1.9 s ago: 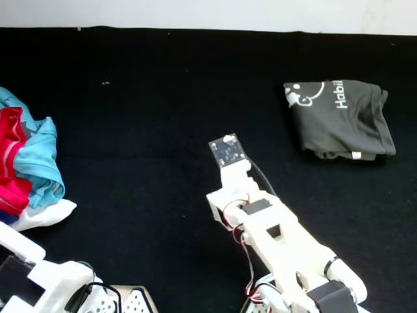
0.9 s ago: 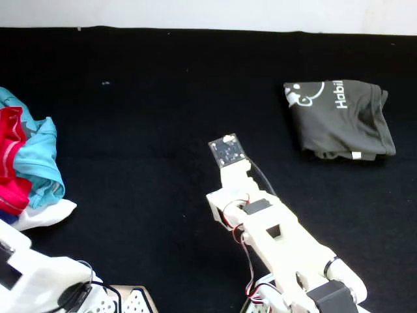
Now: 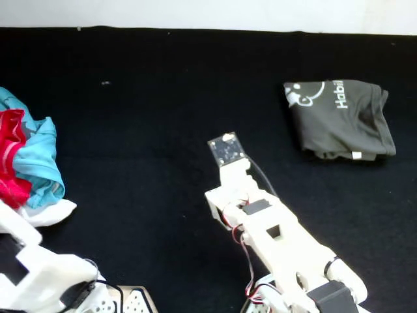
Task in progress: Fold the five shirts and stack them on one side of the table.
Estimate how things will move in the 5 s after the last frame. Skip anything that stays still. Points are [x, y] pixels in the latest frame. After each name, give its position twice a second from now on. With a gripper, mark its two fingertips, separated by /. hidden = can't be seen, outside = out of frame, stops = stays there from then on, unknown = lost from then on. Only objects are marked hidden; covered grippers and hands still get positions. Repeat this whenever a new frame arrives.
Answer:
blue printed T-shirt: hidden [51, 98] [109, 143] [156, 180] [154, 180] [151, 179] [151, 179] [151, 179] [151, 179] [157, 175] [164, 171]
left gripper: outside [8, 77]/[13, 76] [60, 130]/[77, 127] [100, 173]/[128, 169] [88, 177]/[114, 171] [60, 177]/[83, 170] [63, 173]/[83, 167] [66, 170]/[83, 165] [73, 165]/[85, 161] [95, 138]/[100, 136] [116, 110]/[125, 108]
right gripper: [221, 198]/[228, 194] [221, 198]/[228, 194] [221, 198]/[228, 194] [221, 198]/[228, 194] [222, 198]/[229, 194] [222, 198]/[229, 194] [222, 198]/[229, 194] [222, 198]/[229, 194] [222, 198]/[229, 194] [222, 198]/[229, 194] [229, 197]/[237, 194]

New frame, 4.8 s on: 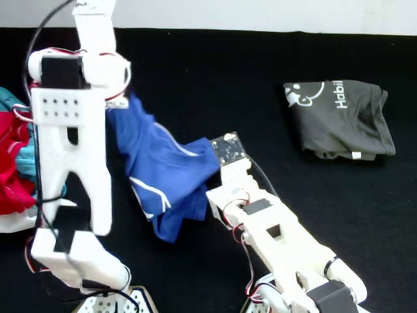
blue printed T-shirt: [164, 170] [165, 173] [167, 176] [167, 178] [167, 178] [166, 177] [166, 179] [166, 179] [166, 178] [164, 178] [185, 167]
left gripper: [115, 104]/[120, 103] [119, 118]/[132, 117] [123, 131]/[144, 130] [114, 152]/[138, 151] [86, 186]/[106, 183] [57, 220]/[74, 215] [57, 219]/[73, 214] [56, 218]/[72, 212] [55, 216]/[71, 211] [55, 216]/[71, 210] [67, 209]/[88, 203]
right gripper: [222, 198]/[229, 194] [238, 194]/[248, 192] [254, 190]/[267, 190] [246, 181]/[262, 180] [203, 163]/[221, 158] [159, 145]/[180, 136] [175, 173]/[192, 163] [183, 177]/[197, 168] [185, 167]/[198, 159] [182, 170]/[189, 166] [233, 121]/[239, 119]

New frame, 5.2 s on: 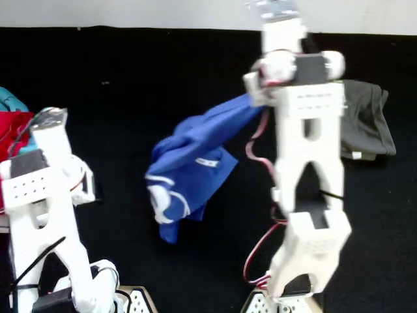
blue printed T-shirt: [198, 160] [266, 168] [273, 173] [278, 176] [278, 176] [279, 176] [277, 175] [276, 175] [276, 174] [274, 173] [259, 170]
left gripper: [75, 204]/[100, 199] [108, 187]/[134, 187] [165, 197]/[182, 207] [199, 205]/[212, 219] [206, 208]/[218, 223] [209, 212]/[221, 227] [206, 213]/[216, 225] [202, 215]/[212, 223] [210, 218]/[216, 223] [206, 210]/[210, 213] [160, 167]/[165, 170]
right gripper: [262, 95]/[268, 94] [358, 89]/[365, 91] [378, 108]/[384, 110] [388, 118]/[394, 121] [388, 118]/[394, 121] [387, 117]/[393, 120] [383, 114]/[389, 116] [379, 110]/[384, 113] [371, 107]/[377, 109] [363, 104]/[369, 107] [349, 96]/[355, 98]

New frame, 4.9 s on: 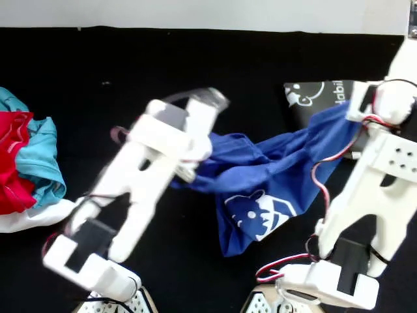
blue printed T-shirt: [270, 173] [228, 154] [224, 120] [225, 131] [238, 131] [239, 146] [237, 173] [233, 192] [228, 145] [215, 127] [210, 134]
left gripper: [177, 179]/[182, 182] [101, 127]/[107, 127] [61, 101]/[68, 103] [30, 111]/[38, 114] [36, 106]/[45, 109] [38, 111]/[46, 114] [26, 136]/[35, 139] [22, 151]/[32, 153] [76, 83]/[83, 84] [85, 75]/[91, 75] [95, 89]/[100, 89]
right gripper: [358, 103]/[364, 106] [333, 61]/[341, 62] [391, 11]/[398, 14] [416, 19]/[416, 21] [416, 47]/[416, 50] [416, 59]/[416, 62] [416, 101]/[416, 104] [411, 120]/[412, 123] [381, 0]/[390, 2] [351, 28]/[358, 28] [320, 44]/[327, 45]

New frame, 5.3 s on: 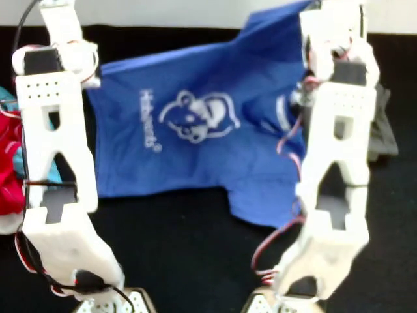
blue printed T-shirt: [207, 123] [205, 124] [206, 134] [206, 140] [209, 146] [211, 151] [212, 156] [212, 160] [212, 161] [210, 161] [207, 158]
left gripper: [92, 75]/[98, 75] [98, 76]/[104, 76] [99, 82]/[105, 82] [99, 97]/[105, 96] [97, 130]/[103, 130] [97, 155]/[102, 155] [96, 178]/[101, 178] [97, 194]/[102, 195] [85, 175]/[102, 175] [77, 141]/[102, 138] [94, 129]/[115, 127]
right gripper: [314, 7]/[321, 7] [296, 14]/[303, 13] [266, 57]/[272, 55] [272, 99]/[278, 98] [298, 93]/[304, 93] [305, 121]/[311, 122] [308, 158]/[314, 159] [306, 195]/[312, 196] [300, 183]/[317, 186] [287, 153]/[311, 154] [267, 138]/[289, 136]

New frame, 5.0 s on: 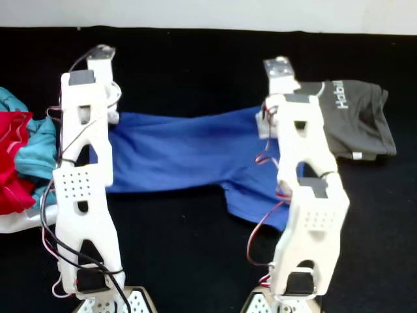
blue printed T-shirt: [207, 158] [199, 154] [191, 151] [185, 147] stops
left gripper: [94, 129]/[115, 127] [87, 134]/[104, 131] [80, 139]/[94, 136] [75, 142]/[86, 138] [78, 136]/[89, 133] [80, 132]/[91, 129] [83, 133]/[94, 130] [87, 147]/[99, 144] stops
right gripper: [267, 138]/[289, 136] [257, 141]/[278, 138] [248, 144]/[267, 140] [239, 148]/[258, 144] [236, 157]/[252, 153] [229, 173]/[245, 168] [223, 182]/[239, 176] [222, 170]/[239, 162] [212, 184]/[228, 176] [223, 183]/[239, 177] [207, 200]/[217, 194]

